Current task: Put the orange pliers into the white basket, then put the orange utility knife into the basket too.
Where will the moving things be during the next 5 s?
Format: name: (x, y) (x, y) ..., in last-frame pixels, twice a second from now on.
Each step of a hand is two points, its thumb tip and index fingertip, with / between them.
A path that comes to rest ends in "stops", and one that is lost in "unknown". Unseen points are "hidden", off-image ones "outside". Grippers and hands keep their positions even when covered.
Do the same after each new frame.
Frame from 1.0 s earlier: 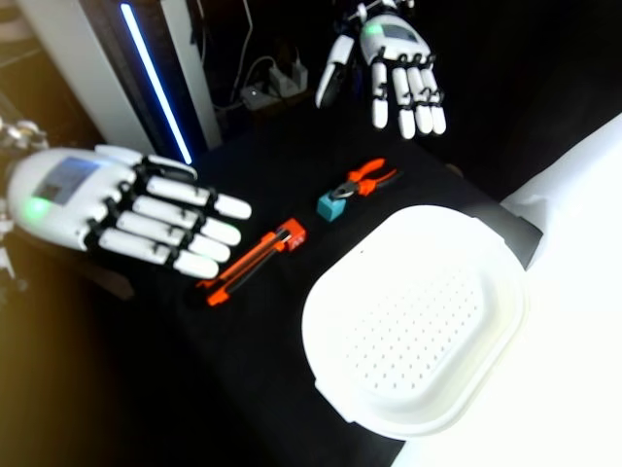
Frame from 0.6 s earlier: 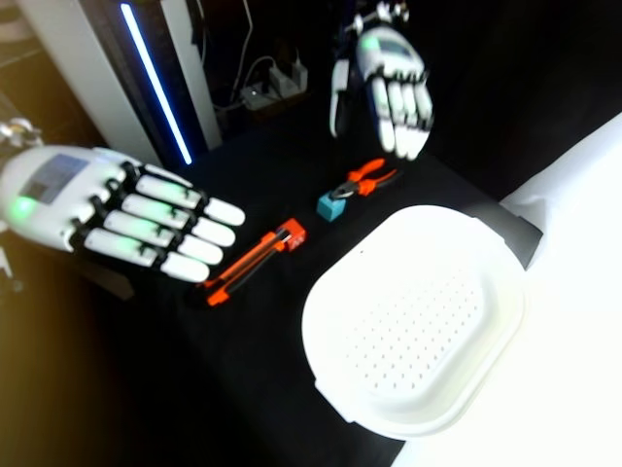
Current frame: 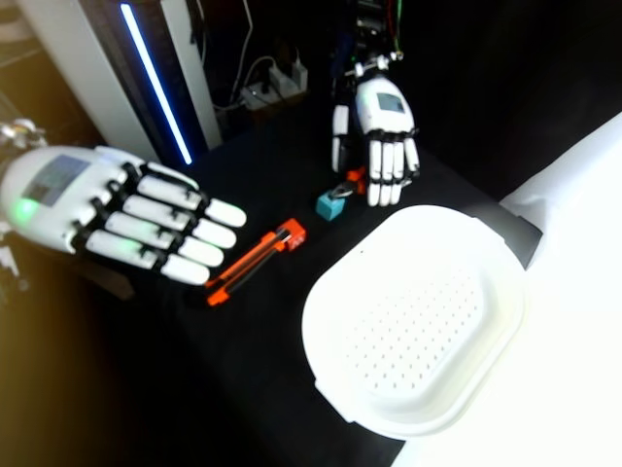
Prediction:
orange pliers: (363, 181) (371, 145) (412, 173) (439, 245) (449, 299) stops
orange utility knife: (241, 269) (241, 269) (241, 269) (241, 269) (241, 269) (241, 269) (240, 262) (237, 230) (288, 265) (354, 316) (393, 346)
left robot hand: (197, 188)/(245, 219) (198, 189)/(246, 219) (203, 187)/(253, 217) (207, 191)/(258, 216) (206, 194)/(257, 217) (228, 215)/(281, 242) (254, 224)/(298, 250) (286, 194)/(288, 222) (333, 212)/(343, 231) (383, 242)/(413, 250) (413, 261)/(455, 261)
right robot hand: (337, 170)/(373, 203) (348, 150)/(381, 160) (382, 178)/(434, 198) (409, 255)/(454, 274) (380, 240)/(454, 300) (387, 142)/(456, 164) (380, 112)/(428, 128) (382, 110)/(431, 124) (381, 112)/(430, 125) (379, 115)/(427, 128) (378, 117)/(426, 130)

